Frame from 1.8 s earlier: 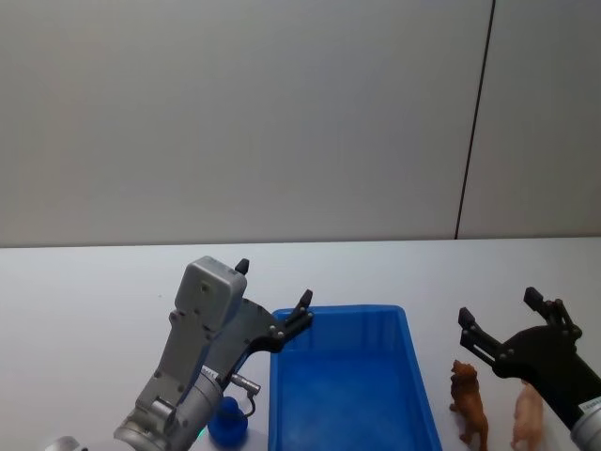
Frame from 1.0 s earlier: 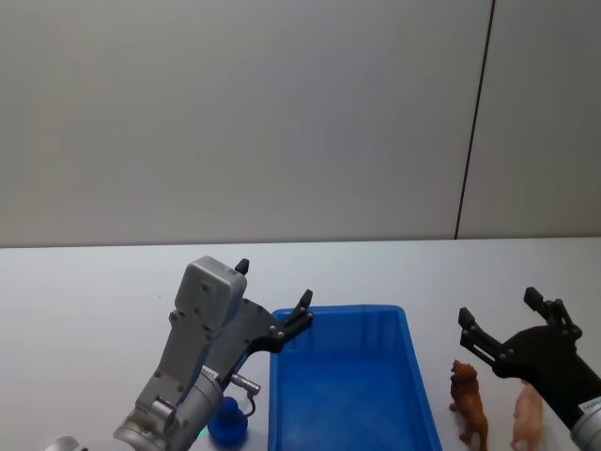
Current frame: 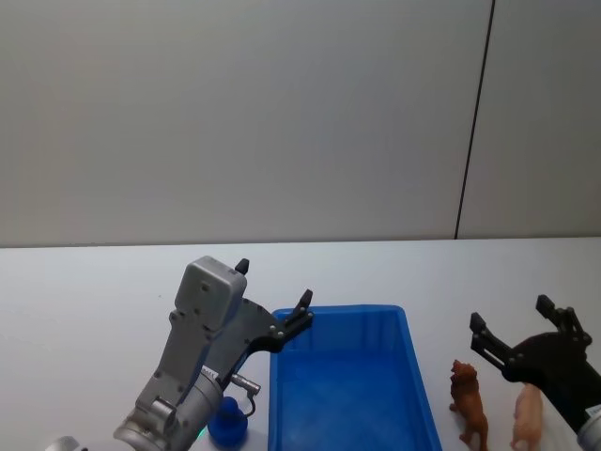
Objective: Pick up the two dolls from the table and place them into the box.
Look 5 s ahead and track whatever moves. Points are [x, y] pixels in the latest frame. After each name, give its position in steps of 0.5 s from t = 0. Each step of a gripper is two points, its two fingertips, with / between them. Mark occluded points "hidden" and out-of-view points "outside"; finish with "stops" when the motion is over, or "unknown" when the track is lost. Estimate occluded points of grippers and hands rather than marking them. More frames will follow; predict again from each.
pink toy pig: [529, 412] [529, 412] [529, 412] [529, 412] [528, 410] [528, 401] [530, 381] [513, 359] [452, 342] [366, 397] [326, 436]
right gripper: [475, 316]/[542, 299] [487, 349]/[554, 335] [497, 381]/[565, 370] [499, 410]/[566, 399] [506, 421]/[554, 412] [512, 416]/[546, 411] [515, 398]/[548, 392] [499, 377]/[532, 372] [441, 365]/[474, 357] [373, 370]/[413, 344] [347, 377]/[396, 340]

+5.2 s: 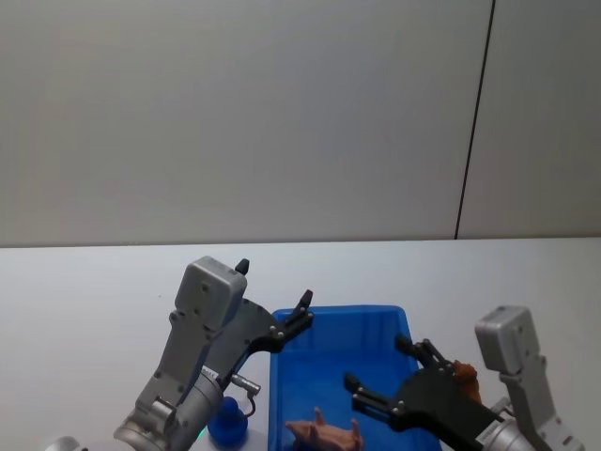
brown toy lion: [469, 404] [469, 404] [469, 404] [469, 404] [469, 404] [467, 400] [465, 355] [416, 325] [379, 402] [372, 423] [372, 423]
right gripper: [348, 378]/[400, 340] [400, 376]/[457, 345] [448, 384]/[511, 360] [462, 410]/[521, 388] [454, 422]/[500, 406] [464, 417]/[485, 408] [463, 376]/[485, 366] [417, 350]/[438, 337] [363, 349]/[397, 328] [358, 354]/[414, 323] [410, 349]/[469, 326]

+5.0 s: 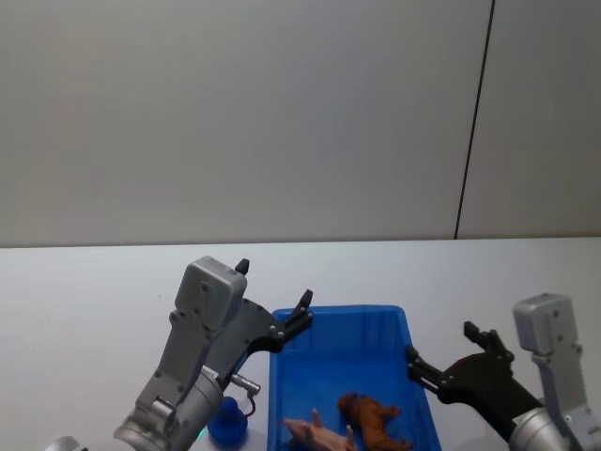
round blue toy: [227, 423] [227, 423] [227, 423] [227, 423] [227, 423] [227, 423] [229, 423] [233, 412] [236, 367] [273, 359] [318, 362]
left gripper: [245, 261]/[309, 292] [241, 264]/[305, 295] [217, 286]/[283, 316] [197, 317]/[260, 345] [193, 347]/[252, 374] [200, 372]/[253, 396] [218, 389]/[246, 402] [227, 384]/[245, 392] [231, 342]/[246, 348] [259, 310]/[283, 324] [294, 282]/[328, 307]
right gripper: [410, 349]/[469, 326] [433, 347]/[495, 328] [440, 348]/[503, 329] stops

